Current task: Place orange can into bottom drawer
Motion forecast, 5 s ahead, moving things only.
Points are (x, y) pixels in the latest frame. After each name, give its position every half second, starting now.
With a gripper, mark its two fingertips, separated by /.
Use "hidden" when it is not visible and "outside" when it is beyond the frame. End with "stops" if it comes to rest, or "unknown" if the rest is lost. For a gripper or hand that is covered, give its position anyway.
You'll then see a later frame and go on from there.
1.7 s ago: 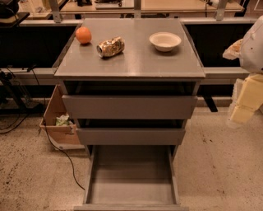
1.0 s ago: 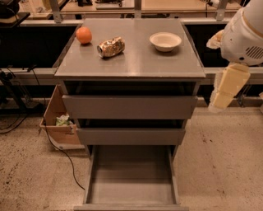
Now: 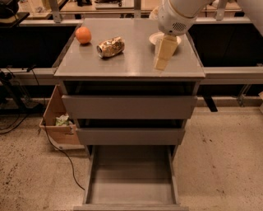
robot gripper: (159, 69)/(150, 17) (152, 69)/(144, 17) (145, 69)/(138, 17) (135, 68)/(130, 21) (130, 64)/(123, 23) (127, 61)/(118, 26) (125, 59)/(115, 28) (122, 58)/(111, 31) (119, 58)/(108, 34) (117, 57)/(108, 38) (116, 56)/(109, 41)

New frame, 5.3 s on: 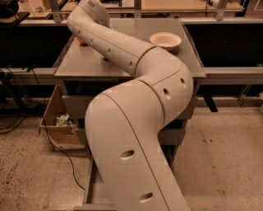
orange soda can: (112, 48) (116, 47) (120, 42) (131, 40) (137, 43) (138, 53) (143, 69) (143, 73) (143, 86) (140, 108) (132, 134)
robot gripper: (117, 54)/(111, 42) (122, 52)/(115, 40) (127, 46)/(120, 35) (139, 45)/(132, 34) (145, 49)/(139, 37) (147, 59)/(140, 47) (152, 76)/(146, 62) (153, 80)/(147, 66) (152, 93)/(146, 79) (149, 116)/(143, 102) (141, 141)/(135, 129)

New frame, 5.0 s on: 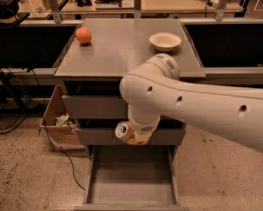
orange soda can: (132, 134) (125, 144) (121, 150) (118, 155) (118, 159) (119, 163) (120, 166) (121, 166) (125, 166) (132, 169) (135, 172)
robot gripper: (141, 141)/(135, 129) (133, 152)/(128, 139) (129, 158)/(124, 146) (126, 162)/(122, 152) (124, 166)/(121, 155) (124, 169)/(121, 158) (124, 173)/(122, 161) (125, 172)/(123, 161) (129, 172)/(127, 161) (136, 175)/(135, 164) (139, 178)/(139, 166)

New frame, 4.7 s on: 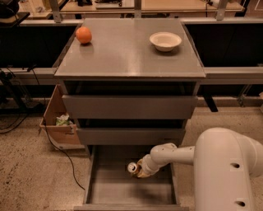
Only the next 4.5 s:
orange soda can: (134, 170) (136, 173) (137, 176) (138, 178) (137, 180) (136, 182) stops
robot gripper: (138, 176)/(138, 164) (139, 179)/(139, 167) (140, 181)/(140, 169) (141, 183)/(141, 171) (140, 185)/(141, 172) (140, 188)/(140, 173) (143, 193)/(140, 170) (146, 196)/(141, 163) (147, 191)/(143, 158) (149, 187)/(146, 153)

